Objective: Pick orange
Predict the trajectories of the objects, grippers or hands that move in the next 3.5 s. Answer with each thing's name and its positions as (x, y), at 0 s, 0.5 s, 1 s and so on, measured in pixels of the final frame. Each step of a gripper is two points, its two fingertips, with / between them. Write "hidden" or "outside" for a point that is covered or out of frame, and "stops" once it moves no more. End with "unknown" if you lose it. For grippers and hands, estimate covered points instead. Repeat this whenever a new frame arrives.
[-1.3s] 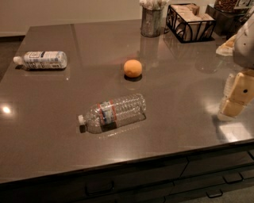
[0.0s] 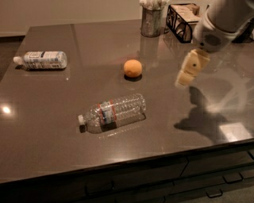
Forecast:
orange: (133, 69) (133, 69) (133, 69) (133, 69) (133, 69) (133, 68) (130, 60) (127, 54)
robot gripper: (179, 88)/(178, 75) (161, 84)/(162, 72) (142, 81)/(145, 69) (137, 80)/(141, 68) (132, 79)/(136, 67) (128, 76)/(131, 67) (125, 68)/(128, 60) (122, 62)/(125, 54)

